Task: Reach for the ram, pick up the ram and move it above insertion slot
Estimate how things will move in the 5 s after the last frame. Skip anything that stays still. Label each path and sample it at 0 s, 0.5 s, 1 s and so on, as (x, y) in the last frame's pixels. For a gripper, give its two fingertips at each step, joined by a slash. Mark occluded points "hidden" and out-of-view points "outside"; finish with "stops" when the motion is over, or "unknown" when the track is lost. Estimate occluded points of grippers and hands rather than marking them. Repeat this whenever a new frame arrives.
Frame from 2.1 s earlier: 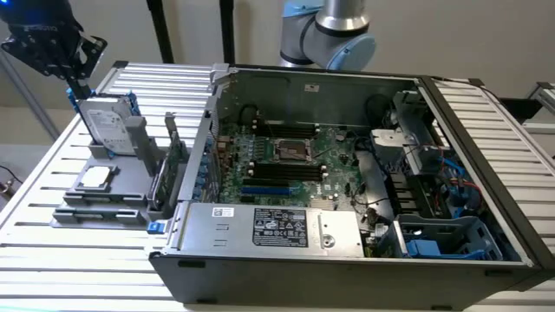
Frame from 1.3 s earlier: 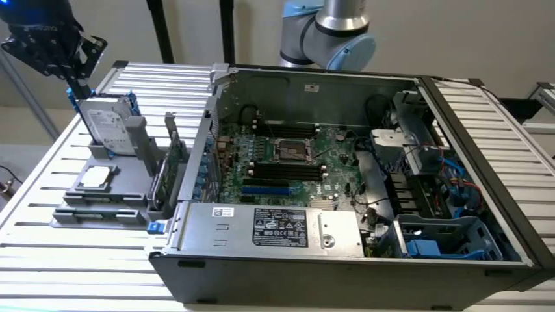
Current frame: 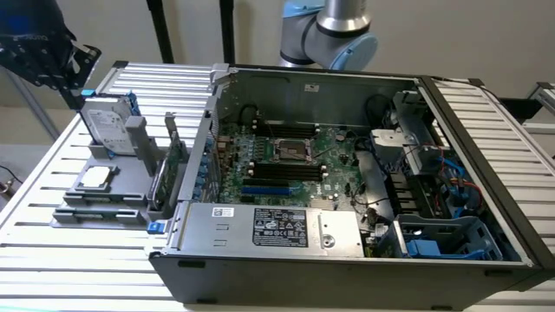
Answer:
gripper: (80, 106)/(80, 106) (77, 112)/(76, 112) (75, 118)/(75, 118) (72, 124)/(72, 124) (69, 132)/(69, 132) (67, 140)/(66, 140) stops

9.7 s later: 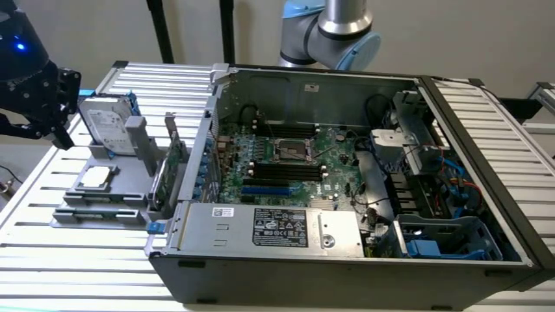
gripper: (67, 147)/(66, 147) (67, 147)/(67, 147) (67, 148)/(67, 148) (67, 148)/(67, 148) (72, 143)/(63, 153) (75, 145)/(64, 158) (78, 150)/(67, 163) (80, 154)/(70, 167) (83, 158)/(72, 172) (84, 164)/(74, 177) (86, 169)/(76, 183)

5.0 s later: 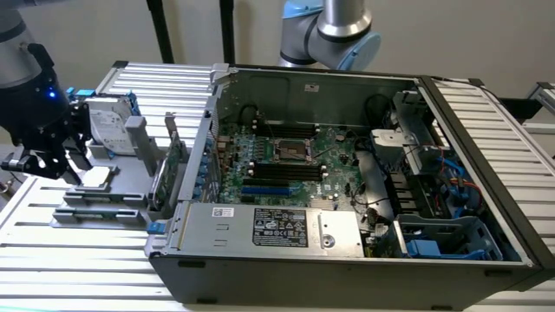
gripper: (86, 169)/(76, 183) (87, 175)/(78, 188) (89, 179)/(80, 192) (91, 183)/(82, 196) (94, 186)/(85, 199) (96, 189)/(87, 203) (98, 193)/(89, 206) (100, 196)/(92, 209) (102, 199)/(94, 212) stops

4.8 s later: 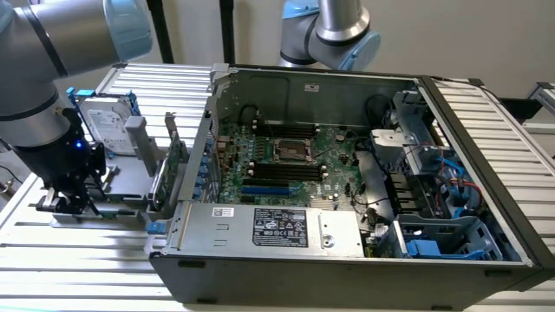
gripper: (101, 202)/(94, 215) (102, 204)/(95, 217) (103, 207)/(96, 220) (104, 208)/(97, 221) (104, 208)/(98, 221) (105, 208)/(99, 221) (104, 210)/(100, 219) stops

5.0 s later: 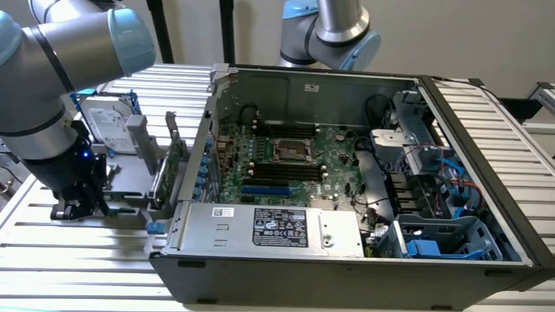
green RAM stick: (97, 212) (97, 212) (97, 212) (96, 210) (95, 207) (93, 202) (91, 197) (90, 192) (90, 186) (95, 178) (98, 169)
gripper: (103, 214)/(102, 215) (103, 214)/(102, 215) (103, 214)/(102, 215) (103, 213)/(102, 214) (101, 211)/(101, 213) (99, 208)/(98, 210) (96, 203)/(95, 205) (91, 195)/(90, 197) (94, 188)/(93, 190) (99, 181)/(98, 183) (103, 172)/(102, 174)

